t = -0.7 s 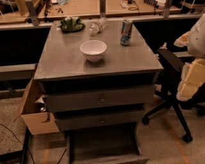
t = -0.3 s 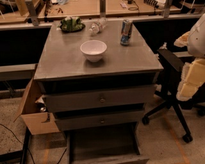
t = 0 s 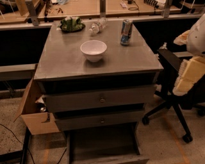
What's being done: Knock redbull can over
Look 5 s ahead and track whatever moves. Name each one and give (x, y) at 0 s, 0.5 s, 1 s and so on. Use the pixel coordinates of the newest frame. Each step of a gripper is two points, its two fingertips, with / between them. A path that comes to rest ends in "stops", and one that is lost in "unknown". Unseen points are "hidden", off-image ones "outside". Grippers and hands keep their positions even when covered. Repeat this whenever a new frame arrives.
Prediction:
robot gripper with yellow fingers: (177, 93)/(175, 42) (168, 78)/(173, 34) (153, 67)/(168, 31) (142, 60)/(165, 30) (140, 56)/(166, 26) (135, 53)/(162, 27) (128, 48)/(158, 27) (122, 45)/(151, 28) (117, 41)/(145, 26) (113, 36)/(136, 23) (114, 30)/(126, 22)

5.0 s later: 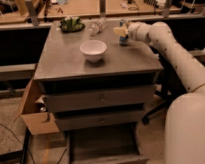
Red Bull can: (125, 32) (127, 27) (124, 23) (120, 25) (119, 35) (123, 41) (124, 44) (124, 45) (122, 48) (119, 53) (119, 60)
robot gripper with yellow fingers: (114, 30)/(126, 22) (117, 24)/(126, 17) (115, 22)/(122, 15) (110, 27)/(118, 18) (110, 40)/(116, 29) (114, 46)/(119, 34) (116, 49)/(121, 37) (117, 50)/(121, 39) (117, 54)/(121, 38) (118, 57)/(122, 36) (119, 58)/(122, 34)

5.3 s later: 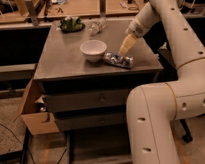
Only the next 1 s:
robot gripper with yellow fingers: (121, 54)/(127, 32) (124, 49)/(134, 29) (132, 38)/(151, 21)

